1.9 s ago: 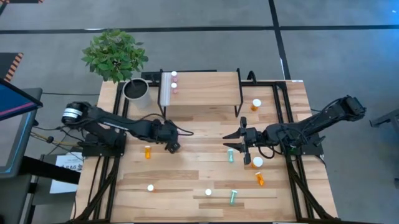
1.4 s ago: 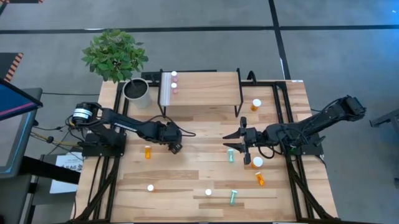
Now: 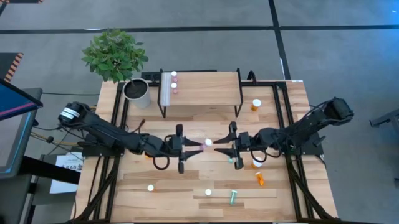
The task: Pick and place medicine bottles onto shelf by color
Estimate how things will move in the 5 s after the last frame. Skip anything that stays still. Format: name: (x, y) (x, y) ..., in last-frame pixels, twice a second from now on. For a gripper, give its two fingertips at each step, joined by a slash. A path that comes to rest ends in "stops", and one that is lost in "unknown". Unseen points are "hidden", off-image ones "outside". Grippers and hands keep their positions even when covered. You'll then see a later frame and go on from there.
pink medicine bottle with white cap: (206, 144) (201, 145) (197, 143) stops
robot's left gripper: (203, 146)/(203, 150) (198, 145)/(198, 149) (192, 143)/(192, 147) (192, 144)/(192, 148) (193, 144)/(192, 148) (192, 143)/(192, 147) (191, 139)/(192, 148) (187, 133)/(188, 144) (195, 135)/(195, 146) stops
robot's right gripper: (214, 149)/(213, 142) (214, 149)/(212, 141) (200, 147)/(200, 137) (191, 149)/(190, 138) (191, 150)/(189, 140) (190, 147)/(190, 142) stops

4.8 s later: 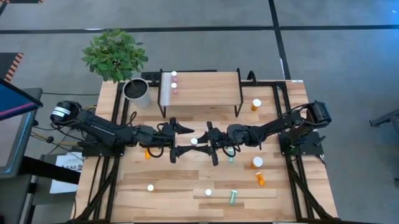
pink medicine bottle with white cap: (194, 143) (194, 143) (194, 142) (193, 141) (178, 120) (174, 116) (172, 113) stops
robot's left gripper: (194, 132)/(195, 146) (195, 135)/(195, 144) (195, 138)/(195, 143) (194, 137)/(194, 141) (173, 106)/(176, 109) (175, 112)/(178, 115) (169, 117)/(173, 122) (166, 123)/(170, 128) (160, 121)/(164, 126) stops
robot's right gripper: (192, 149)/(191, 144) (192, 149)/(191, 144) (192, 149)/(191, 144) (193, 152)/(192, 143) (197, 150)/(196, 140) (197, 150)/(197, 140) (191, 146)/(192, 136) (176, 138)/(180, 129) (173, 126)/(179, 119) (172, 121)/(179, 115) (172, 118)/(178, 112)

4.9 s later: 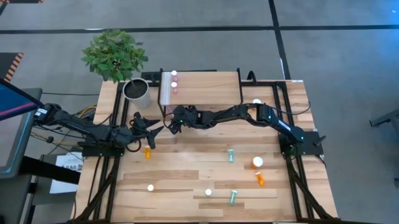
robot's left gripper: (160, 121)/(164, 126) (160, 121)/(164, 126) (156, 117)/(160, 121) (156, 113)/(162, 117) (158, 111)/(163, 115) stops
robot's right gripper: (172, 118)/(178, 112) (172, 117)/(178, 112) (172, 118)/(178, 112) (172, 118)/(178, 113) (171, 118)/(178, 113) (171, 119)/(177, 114) (172, 118)/(177, 114) (174, 120)/(176, 118) (174, 124)/(177, 121) (169, 123)/(177, 117) (169, 117)/(177, 111)

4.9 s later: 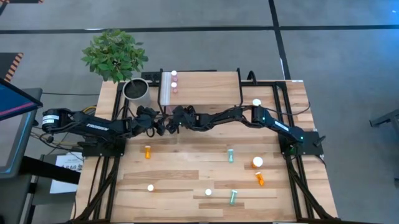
pink medicine bottle with white cap: (171, 111) (170, 111) (170, 111) (170, 111) (169, 111) (169, 111) (168, 111) (168, 111) (168, 117) (168, 122) hidden
robot's right gripper: (169, 118)/(177, 112) (169, 117)/(176, 111) (170, 115)/(175, 112) (172, 115)/(174, 114) (168, 117)/(175, 112) (167, 117)/(174, 111) (166, 117)/(174, 112) (170, 117)/(172, 115) (169, 124)/(173, 122) (172, 133)/(175, 130) (177, 144)/(180, 140)

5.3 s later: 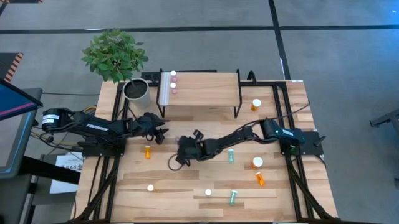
pink medicine bottle with white cap: (180, 142) (193, 147) (191, 149) (190, 149) (190, 149) (191, 149) (191, 150) (191, 150) (186, 145) (178, 136) (183, 131)
robot's left gripper: (165, 125)/(168, 130) (179, 136)/(180, 141) (183, 139)/(184, 150) (183, 139)/(184, 150) (188, 143)/(188, 154) (186, 143)/(186, 154) (185, 145)/(185, 152) (185, 147)/(185, 150) (186, 144)/(186, 147) (176, 137)/(175, 140) (177, 130)/(177, 133)
robot's right gripper: (185, 148)/(187, 144) (192, 151)/(194, 147) (191, 154)/(192, 149) (191, 155)/(191, 149) (190, 154)/(191, 149) (191, 155)/(192, 150) (191, 155)/(192, 150) (191, 155)/(192, 150) (196, 152)/(197, 143) (211, 138)/(213, 130) (203, 140)/(204, 131)

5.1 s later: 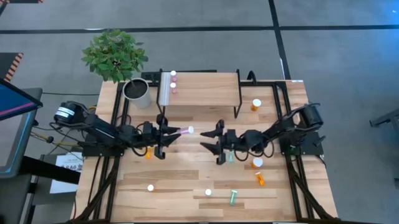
pink medicine bottle with white cap: (185, 131) (194, 135) (196, 136) (195, 136) (193, 136) (191, 140) (191, 142) stops
robot's left gripper: (180, 130)/(180, 133) (189, 134)/(189, 137) (191, 135)/(190, 138) (191, 136)/(191, 140) (194, 138)/(193, 145) (186, 138)/(187, 145) (182, 135)/(182, 144) (190, 136)/(191, 150) (191, 138)/(192, 148) (191, 140)/(191, 147) (191, 143)/(191, 147)
robot's right gripper: (200, 142)/(200, 133) (194, 141)/(194, 132) (193, 140)/(193, 132) (193, 139)/(193, 134) (192, 140)/(192, 135) (191, 145)/(192, 141) (192, 148)/(192, 144) stops

